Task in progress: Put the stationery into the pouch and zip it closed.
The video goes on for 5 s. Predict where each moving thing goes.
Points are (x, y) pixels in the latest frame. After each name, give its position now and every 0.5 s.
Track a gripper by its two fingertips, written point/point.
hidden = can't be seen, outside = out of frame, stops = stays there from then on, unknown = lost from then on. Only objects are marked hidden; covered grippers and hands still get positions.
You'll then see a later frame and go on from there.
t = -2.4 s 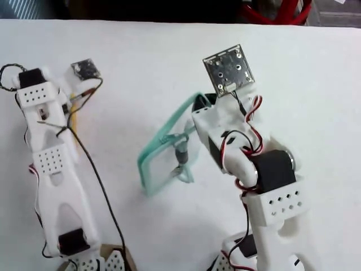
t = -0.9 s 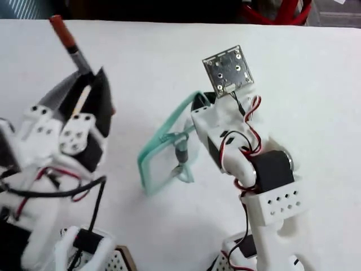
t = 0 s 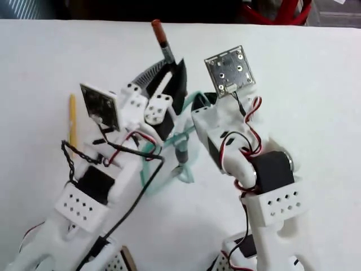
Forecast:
marker with brown cap: (170, 62) (157, 58) (165, 77) (171, 82) hidden hidden hidden hidden hidden hidden hidden
yellow pen: (73, 126) (73, 126) (73, 126) (73, 126) hidden (73, 126) (73, 126) (73, 126) hidden (68, 123) (74, 102)
left gripper: (168, 59)/(183, 58) (162, 55)/(174, 56) (166, 78)/(180, 78) (172, 84)/(187, 84) (136, 75)/(157, 77) (76, 82)/(100, 87) (46, 101)/(72, 98) (56, 103)/(78, 98) (62, 102)/(78, 96) (65, 100)/(78, 94) (73, 73)/(86, 68)

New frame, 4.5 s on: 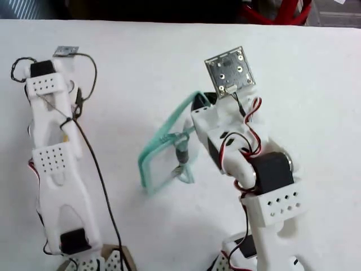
yellow pen: (68, 123) (74, 102) (122, 81) (175, 68) (182, 72) (181, 97) (184, 125) hidden hidden hidden hidden
left gripper: (65, 100)/(78, 94) (73, 73)/(86, 68) (118, 62)/(132, 63) (167, 48)/(182, 51) (176, 50)/(189, 53) (169, 63)/(186, 68) (151, 81)/(179, 89) (132, 110)/(160, 120) (120, 140)/(147, 152) (117, 147)/(145, 160) (122, 143)/(149, 156)

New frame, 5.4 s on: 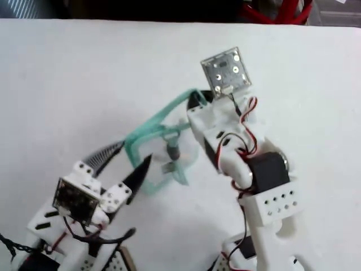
clear zip pouch with teal trim: (165, 140) (168, 142) (166, 141) (165, 141) (166, 143) (160, 133) (158, 129) (158, 127) (158, 126) (159, 124) (159, 123)
left gripper: (125, 141)/(152, 154) (124, 142)/(151, 155) (134, 140)/(163, 151) (142, 143)/(167, 152) (147, 146)/(166, 151) (144, 141)/(158, 143) (143, 139)/(156, 140) (144, 138)/(157, 139) stops
right gripper: (193, 92)/(200, 90) (193, 93)/(200, 90) (193, 93)/(200, 90) (192, 93)/(198, 91) (193, 101)/(209, 97) (199, 114)/(227, 105) (187, 124)/(211, 114) (169, 133)/(188, 122) (164, 130)/(178, 119) (179, 109)/(189, 100) (189, 90)/(195, 84)

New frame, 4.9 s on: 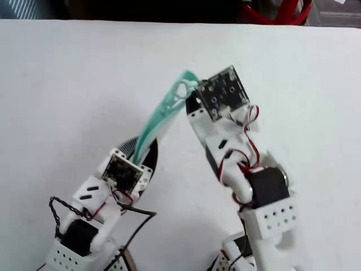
clear zip pouch with teal trim: (160, 123) (161, 122) (161, 123) (166, 124) (168, 124) (170, 123) (166, 121) (163, 119) (165, 103) (172, 93) (178, 102)
left gripper: (144, 135)/(156, 137) (145, 134)/(157, 137) (144, 136)/(156, 138) (146, 136)/(158, 139) (148, 136)/(159, 140) (149, 136)/(160, 140) (146, 136)/(158, 138) (144, 135)/(156, 137) (147, 110)/(158, 112) (159, 93)/(166, 98) (172, 98)/(180, 108)
right gripper: (191, 91)/(198, 85) (195, 82)/(201, 78) (195, 84)/(200, 79) (208, 81)/(213, 78) (219, 76)/(224, 73) (230, 71)/(236, 69) (247, 97)/(260, 95) (263, 122)/(285, 121) (262, 135)/(284, 135) (262, 141)/(283, 142) (268, 140)/(289, 142)

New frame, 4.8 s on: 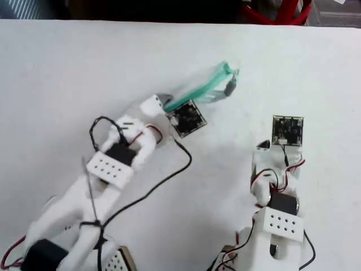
clear zip pouch with teal trim: (179, 98) (177, 109) (178, 122) (180, 135) (182, 146) stops
left gripper: (171, 96)/(176, 104) (173, 102)/(186, 115) (172, 102)/(187, 116) (170, 100)/(186, 114) (158, 101)/(173, 113) (107, 117)/(115, 117) (112, 117)/(120, 117) (117, 117)/(125, 116) (122, 116)/(130, 115) (90, 112)/(97, 111) (59, 107)/(64, 108)
right gripper: (267, 140)/(288, 142) (269, 140)/(290, 142) (270, 140)/(290, 142) (270, 140)/(290, 142) (268, 141)/(288, 143) (257, 146)/(275, 145) (252, 136)/(273, 135) (248, 127)/(270, 126) (244, 117)/(267, 117) (250, 121)/(267, 121) (256, 125)/(267, 124)

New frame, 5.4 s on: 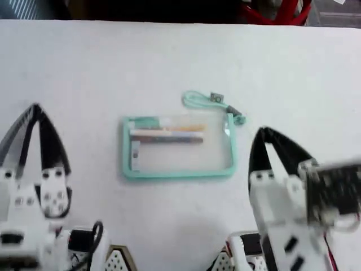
left gripper: (34, 104)/(38, 104) (49, 116)/(53, 116) (64, 128)/(68, 128) (67, 135)/(87, 132) (70, 143)/(101, 140) (79, 156)/(105, 155) (87, 166)/(108, 167) (93, 166)/(110, 168) stops
right gripper: (261, 128)/(266, 127) (266, 146)/(271, 146) (270, 165)/(276, 165) (244, 156)/(261, 153) (226, 152)/(249, 147) (231, 169)/(251, 163) (235, 183)/(253, 176) (235, 183)/(253, 176) (235, 183)/(253, 176) (234, 183)/(252, 176) (232, 183)/(250, 176)

